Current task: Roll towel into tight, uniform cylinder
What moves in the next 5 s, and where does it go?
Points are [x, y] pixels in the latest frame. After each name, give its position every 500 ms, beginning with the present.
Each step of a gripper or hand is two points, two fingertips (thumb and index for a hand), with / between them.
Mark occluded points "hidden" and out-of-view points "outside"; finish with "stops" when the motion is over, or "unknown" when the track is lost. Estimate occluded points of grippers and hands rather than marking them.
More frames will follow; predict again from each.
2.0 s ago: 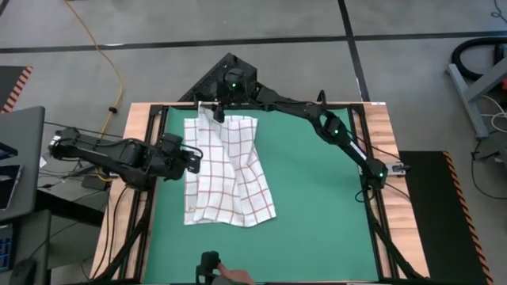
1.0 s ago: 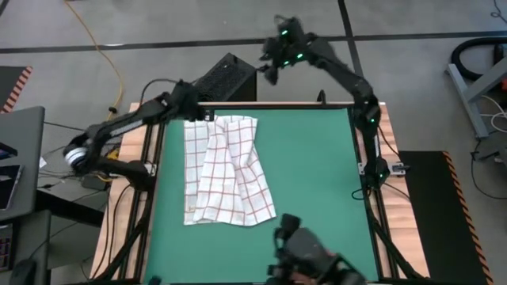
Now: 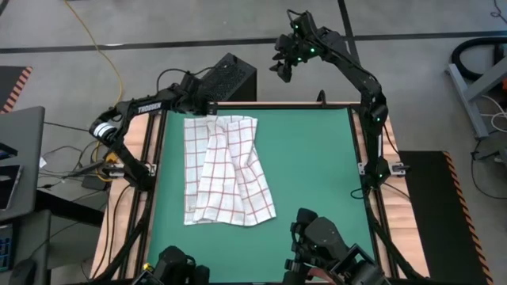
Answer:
hand on the right: [307, 272]/[317, 262] [307, 273]/[317, 263] [307, 273]/[317, 263] [307, 273]/[317, 263] [303, 275]/[314, 264] [279, 279]/[288, 259] [281, 278]/[290, 255] [281, 277]/[291, 252] [279, 277]/[289, 252] [281, 276]/[290, 251] [284, 274]/[292, 249]
robot's left gripper: [210, 111]/[211, 111] [206, 112]/[214, 112] [214, 117]/[220, 117] [215, 117]/[216, 117] [199, 114]/[199, 114] [192, 117]/[192, 117] stops
robot's right gripper: [269, 70]/[272, 59] [269, 70]/[273, 60] [269, 70]/[273, 60] [269, 71]/[273, 60] [267, 72]/[270, 63] [248, 104]/[248, 95] [251, 118]/[251, 110] [252, 122]/[252, 114] [253, 122]/[253, 118] [255, 121]/[255, 121] [255, 115]/[255, 115]

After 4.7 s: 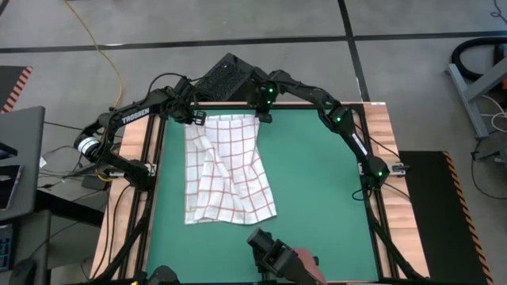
white towel with red checks: [227, 171] [221, 164] [221, 162] [220, 160] stops
hand on the right: [282, 276]/[291, 250] [285, 274]/[293, 248] [288, 271]/[298, 245] [289, 271]/[299, 244] [285, 273]/[296, 247] [281, 276]/[292, 250] [276, 278]/[286, 254] [272, 280]/[280, 257] [273, 281]/[283, 257] outside outside
robot's left gripper: [191, 119]/[191, 119] [184, 110]/[184, 110] [189, 109]/[189, 109] [186, 108]/[186, 108] [184, 107]/[184, 107] [184, 106]/[188, 107] [179, 102]/[185, 104] [190, 129]/[195, 130] [188, 172]/[193, 172] [193, 180]/[197, 180] [190, 195]/[198, 197]
robot's right gripper: [255, 118]/[255, 117] [255, 115]/[255, 115] [258, 110]/[258, 110] [258, 109]/[258, 109] [257, 108]/[258, 107] [254, 107]/[255, 101] [237, 115]/[237, 108] [241, 115]/[242, 109] [242, 118]/[242, 112] [238, 128]/[238, 127] [240, 120]/[240, 117]

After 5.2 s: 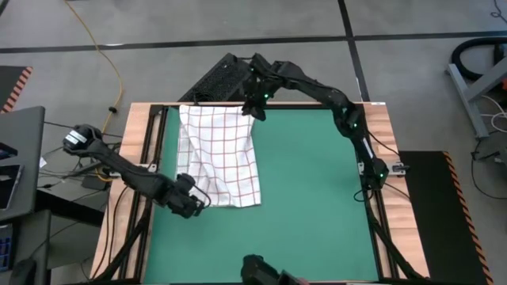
robot's left gripper: [190, 197]/[197, 202] [185, 199]/[190, 206] [188, 202]/[188, 202] [190, 198]/[191, 200] [190, 193]/[194, 201] [188, 199]/[189, 200] [188, 199]/[188, 199] [180, 199]/[180, 199] [179, 201]/[179, 201] stops
robot's right gripper: [242, 115]/[242, 110] [246, 117]/[246, 112] [247, 121]/[246, 117] [248, 123]/[248, 118] [248, 124]/[248, 119] [248, 127]/[249, 123] [246, 131]/[246, 126] [241, 138]/[239, 134] [244, 157]/[243, 154] [245, 162]/[244, 159] [247, 162]/[247, 159]

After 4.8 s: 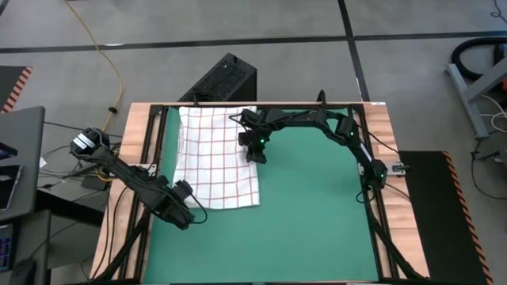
white towel with red checks: [215, 158] [215, 159] [215, 159] [215, 159] [220, 161] [231, 165] [236, 166] stops
robot's left gripper: [178, 200]/[179, 201] [171, 197]/[176, 201] [177, 193]/[183, 193] [181, 174]/[186, 173] [187, 167]/[193, 166] [188, 164]/[193, 165] [205, 158]/[209, 160] [217, 150]/[220, 152] [241, 162]/[243, 165] [266, 173]/[267, 174] [269, 194]/[269, 194]
robot's right gripper: [247, 162]/[246, 159] [247, 162]/[246, 159] [247, 162]/[247, 159] [250, 163]/[249, 160] [251, 163]/[251, 160] [268, 166]/[269, 163] [272, 140]/[273, 137] [275, 110]/[277, 106] [276, 118]/[277, 115] [278, 117]/[279, 114] [279, 115]/[280, 112]

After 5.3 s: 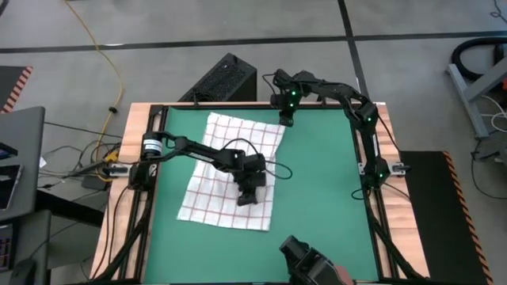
white towel with red checks: [234, 173] [229, 173] [224, 173] [220, 174] [225, 176] [225, 177] [224, 178] [224, 178] [224, 178] [229, 178] [233, 179]
robot's left gripper: [252, 205]/[252, 205] [222, 195]/[222, 195] [234, 205]/[234, 205] [236, 228]/[236, 228] [231, 235]/[231, 235] [224, 236]/[224, 236] [220, 237]/[220, 237] [220, 237]/[220, 237] [221, 237]/[221, 237] [220, 213]/[220, 213] [218, 208]/[218, 208]
robot's right gripper: [280, 122]/[281, 119] [261, 141]/[260, 138] [266, 139]/[266, 137] [272, 138]/[272, 135] [278, 135]/[279, 132] [275, 133]/[274, 131] [282, 154]/[278, 148] [285, 154]/[280, 145] [288, 153]/[284, 146] [293, 157]/[293, 156] [295, 185]/[295, 185]

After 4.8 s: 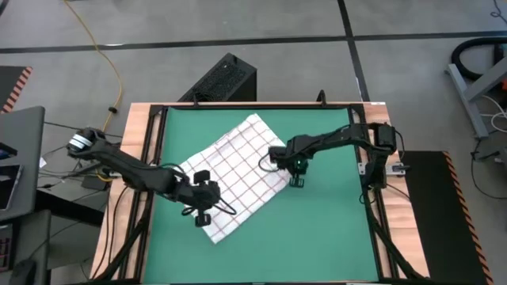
white towel with red checks: [235, 177] [230, 181] [230, 181] [230, 181] [230, 181] [229, 183] [230, 178] [247, 172] [255, 138] [253, 104] [254, 122]
robot's left gripper: [219, 202]/[219, 202] [212, 234]/[212, 234] [207, 254]/[207, 255] [207, 241]/[209, 252] [206, 234]/[207, 244] [202, 239]/[203, 243] [203, 221]/[203, 221] [211, 184]/[211, 184] [200, 117]/[200, 117] [193, 74]/[193, 74] [203, 121]/[203, 121]
robot's right gripper: [298, 171]/[298, 171] [286, 196]/[286, 196] [285, 197]/[285, 197] [282, 196]/[282, 196] [282, 196]/[282, 196] [284, 196]/[284, 196] [289, 187]/[289, 187] [302, 158]/[302, 158] [315, 109]/[315, 109] [317, 75]/[317, 75] [315, 116]/[315, 116]

